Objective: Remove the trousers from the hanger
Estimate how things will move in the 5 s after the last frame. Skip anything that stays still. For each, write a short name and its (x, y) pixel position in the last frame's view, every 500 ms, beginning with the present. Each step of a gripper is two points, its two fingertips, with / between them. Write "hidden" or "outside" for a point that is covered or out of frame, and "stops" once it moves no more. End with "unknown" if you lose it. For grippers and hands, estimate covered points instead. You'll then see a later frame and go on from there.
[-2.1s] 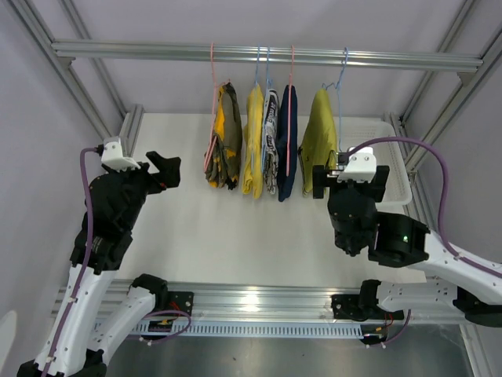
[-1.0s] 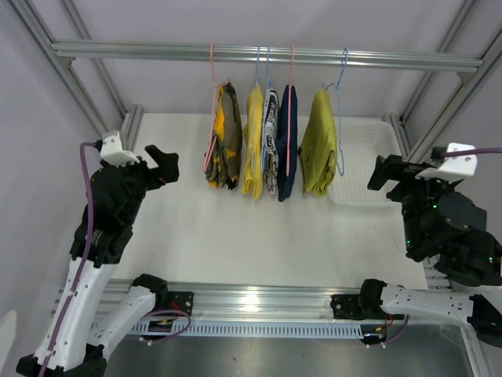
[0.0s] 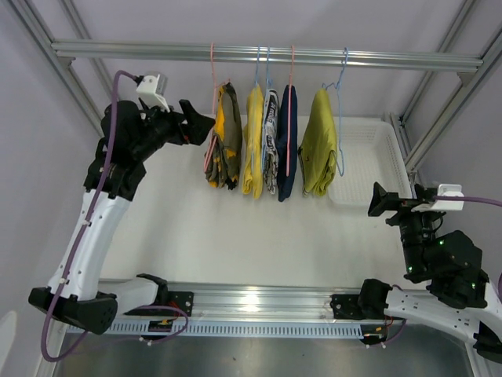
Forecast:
pink wire hanger: (215, 114) (215, 114) (219, 114) (223, 114) (224, 113) (228, 113) (232, 112) (228, 109) (216, 102) (216, 102) (229, 111)
robot's left gripper: (186, 116)/(213, 119) (207, 112)/(222, 113) (224, 101)/(230, 101) (234, 106)/(238, 106) (238, 107)/(242, 108) (239, 106)/(242, 107) (242, 104)/(243, 103) (232, 104)/(234, 103) (219, 92)/(220, 91) (217, 86)/(217, 86) (213, 107)/(222, 103)
robot's right gripper: (376, 182)/(414, 183) (359, 185)/(396, 182) (356, 186)/(394, 182) (355, 187)/(392, 183) (354, 188)/(391, 183) stops

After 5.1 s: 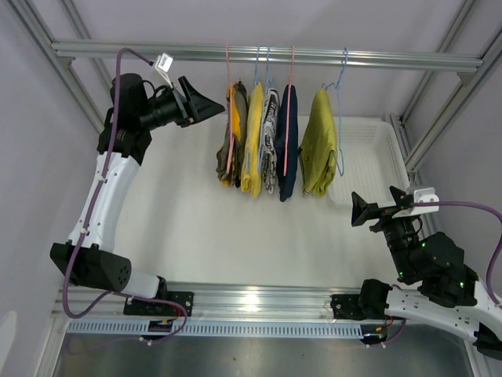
camouflage trousers: (233, 137) (233, 137) (233, 137) (233, 137) (232, 138) (229, 140) (223, 131) (218, 129) (200, 157) (188, 177) (187, 176)
pink wire hanger: (232, 113) (231, 113) (230, 113) (229, 111) (229, 106) (226, 106) (218, 105) (207, 111) (192, 140) (180, 160) (171, 161)
robot's left gripper: (214, 112)/(224, 108) (235, 131)/(241, 125) (250, 119)/(251, 117) (252, 118)/(252, 118) (252, 109)/(252, 109) (250, 112)/(250, 112) (241, 108)/(241, 108) (237, 113)/(237, 113) (214, 144)/(214, 144) (203, 163)/(203, 163) (192, 161)/(192, 161)
robot's right gripper: (353, 191)/(389, 186) (353, 191)/(389, 186) (352, 192)/(388, 187) (352, 192)/(387, 187) (351, 192)/(387, 187) (351, 193)/(386, 187) (350, 193)/(385, 187) (347, 194)/(382, 187) (332, 184)/(368, 174) (284, 160)/(319, 141) (214, 216)/(238, 184)

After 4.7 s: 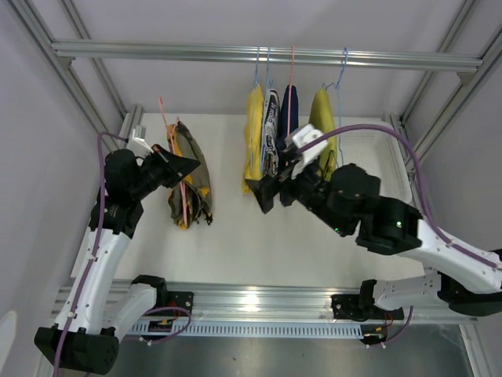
camouflage trousers: (189, 177) (185, 176) (182, 176) (181, 176) (181, 177) (181, 177) (180, 176) stops
pink wire hanger: (177, 161) (168, 161) (161, 161) (160, 161) (159, 161) (159, 161) (159, 161) (159, 161) (159, 161) stops
robot's left gripper: (199, 162)/(199, 162) (189, 162)/(189, 162) (183, 162)/(183, 162) stops
robot's right gripper: (247, 178)/(278, 152) (209, 230)/(229, 199) (202, 231)/(220, 203) (197, 211)/(215, 187) (191, 199)/(209, 176) (186, 194)/(203, 172) (183, 186)/(202, 167) (176, 184)/(197, 165) (173, 184)/(195, 166) (174, 178)/(189, 167) (180, 174)/(180, 174)

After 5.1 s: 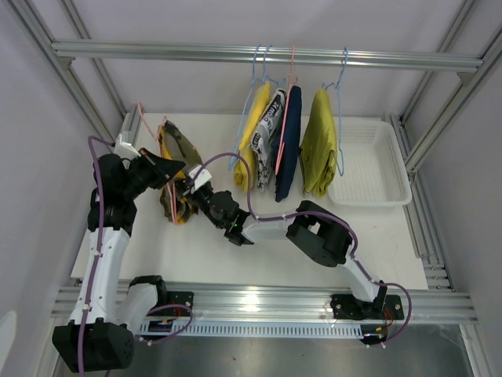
camouflage trousers: (180, 172) (183, 182) (172, 198) (189, 185) (196, 173) (202, 161) (227, 152) (287, 150) (352, 145) (426, 144) (420, 178)
pink wire hanger: (163, 159) (162, 159) (152, 156) (152, 136) (152, 144) (153, 152) (153, 158) (153, 157) (154, 157) (156, 157) (159, 157)
robot's left gripper: (183, 163)/(183, 163) (182, 162)/(182, 162) (172, 159)/(172, 159) (170, 155)/(170, 155) (167, 158)/(167, 158) (169, 165)/(169, 165) (170, 166)/(170, 166) (170, 166)/(170, 166) (170, 164)/(170, 164) (172, 165)/(172, 165) (176, 165)/(176, 165)
robot's right gripper: (181, 175)/(182, 174) (182, 173)/(183, 173) (183, 175)/(184, 175) (185, 167)/(185, 166) (194, 147)/(195, 146) (207, 96)/(208, 95) (211, 122)/(212, 122) (313, 116)/(314, 116) (410, 89)/(411, 89) outside (439, 138)/(440, 139)

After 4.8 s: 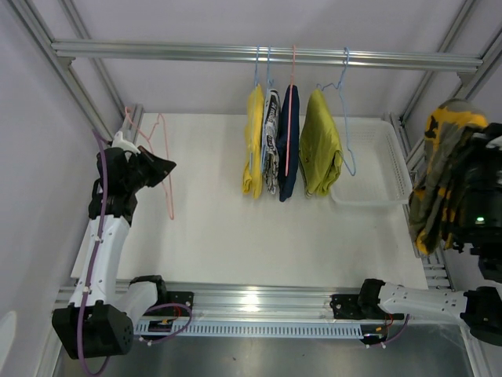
camouflage trousers: (447, 174) (363, 185) (356, 178) (360, 179) (366, 188) (369, 199) (368, 180) (365, 156) (370, 142) (365, 138) (363, 135)
white plastic basket: (369, 162) (369, 162) (369, 162) (369, 162) (369, 162) (369, 162) (369, 153) (367, 139) (364, 131) stops
robot's right gripper: (476, 124)/(477, 125) (409, 149)/(410, 149) (403, 140)/(404, 140) (404, 140)/(405, 140) (429, 144)/(430, 145) (407, 157)/(407, 157) (392, 132)/(392, 132) (372, 113)/(372, 113) (359, 113)/(360, 113) (352, 111)/(353, 111) (346, 113)/(346, 113)

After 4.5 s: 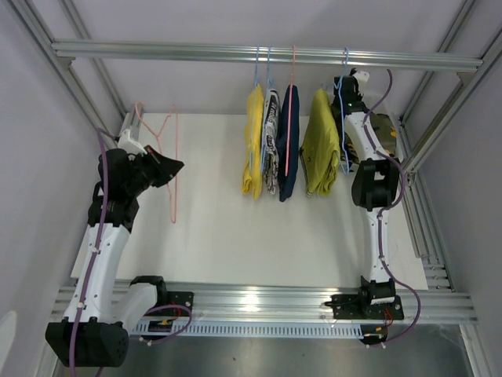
camouflage trousers: (365, 137) (362, 135) (360, 132) (357, 130) (358, 132) stops
pink wire hanger: (164, 156) (164, 155) (164, 154) (164, 154) (164, 154) (165, 154) (167, 154) (167, 154) (167, 154) (173, 153) (178, 157)
robot's left gripper: (183, 164)/(183, 164) (182, 163)/(182, 163) (182, 163)/(182, 163) (183, 163)/(183, 163) (183, 163)/(183, 163) (183, 163)/(183, 163) (184, 164)/(184, 164) (184, 163)/(184, 163) (184, 163)/(184, 163) (185, 163)/(185, 163) (202, 168)/(202, 168)
robot's right gripper: (351, 111)/(351, 112) (345, 112)/(346, 112) (330, 103)/(347, 109) (338, 90)/(358, 97) (349, 132)/(349, 132) (344, 147)/(344, 147) (344, 149)/(344, 149) (358, 112)/(358, 112) (357, 141)/(357, 141) (360, 126)/(363, 128) (347, 154)/(350, 155)

